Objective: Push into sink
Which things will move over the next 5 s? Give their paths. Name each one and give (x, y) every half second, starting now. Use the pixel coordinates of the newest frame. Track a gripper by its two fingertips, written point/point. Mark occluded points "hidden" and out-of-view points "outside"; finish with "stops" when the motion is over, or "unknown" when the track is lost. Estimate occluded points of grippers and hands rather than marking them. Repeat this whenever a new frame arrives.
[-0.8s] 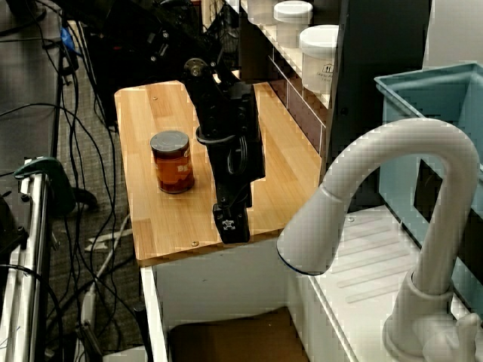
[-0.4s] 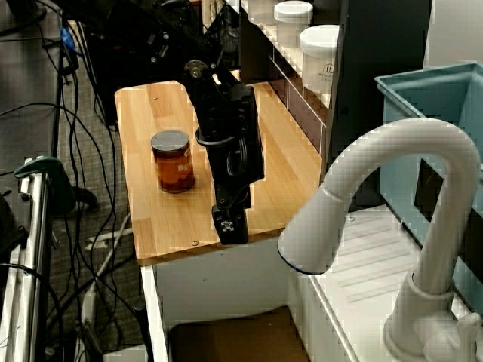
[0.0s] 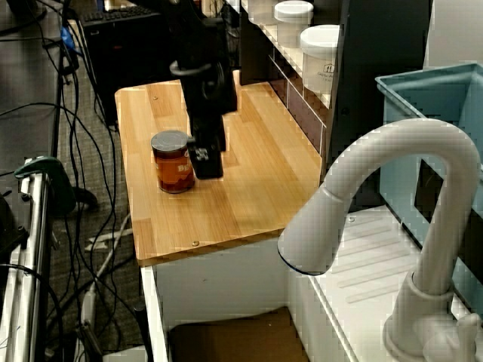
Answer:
orange can with grey lid: (173, 161) (173, 161) (173, 161) (173, 161) (174, 163) (189, 177) (222, 197) (249, 239) (267, 323) (276, 330) (281, 334)
black robot gripper: (211, 178)/(209, 173) (177, 99)/(176, 96) (144, 95)/(143, 91) (139, 121)/(138, 117) (157, 147)/(157, 143) (175, 166)/(175, 163) (202, 184)/(201, 180) (223, 198)/(222, 193) (227, 214)/(226, 210) (231, 241)/(230, 237) (234, 257)/(232, 252)

